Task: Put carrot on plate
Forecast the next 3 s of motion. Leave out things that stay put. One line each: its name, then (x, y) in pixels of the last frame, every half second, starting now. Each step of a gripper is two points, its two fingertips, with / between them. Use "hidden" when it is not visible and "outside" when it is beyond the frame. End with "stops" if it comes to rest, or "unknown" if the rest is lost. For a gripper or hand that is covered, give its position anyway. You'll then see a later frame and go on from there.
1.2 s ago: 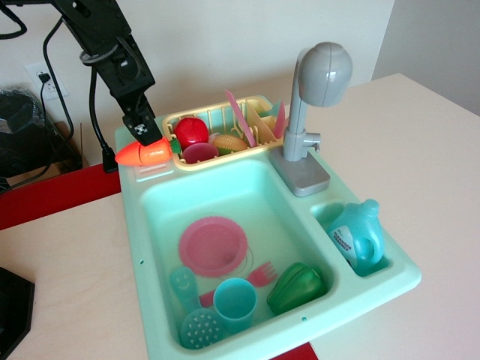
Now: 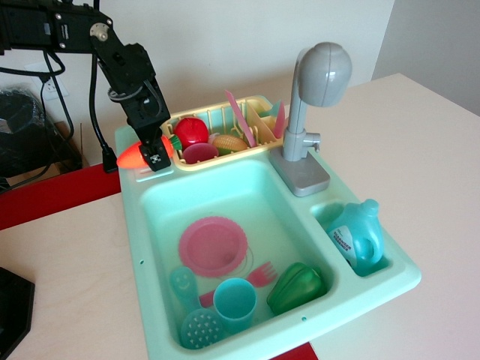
orange toy carrot: (149, 152) (150, 150) (159, 144) (183, 160) (197, 201) (194, 238) (191, 236)
black robot gripper: (161, 168)/(151, 144) (164, 166)/(153, 143) (174, 159)/(162, 136) (199, 178)/(186, 153) (214, 223)/(201, 196) (208, 261)/(199, 234) (201, 257)/(193, 232)

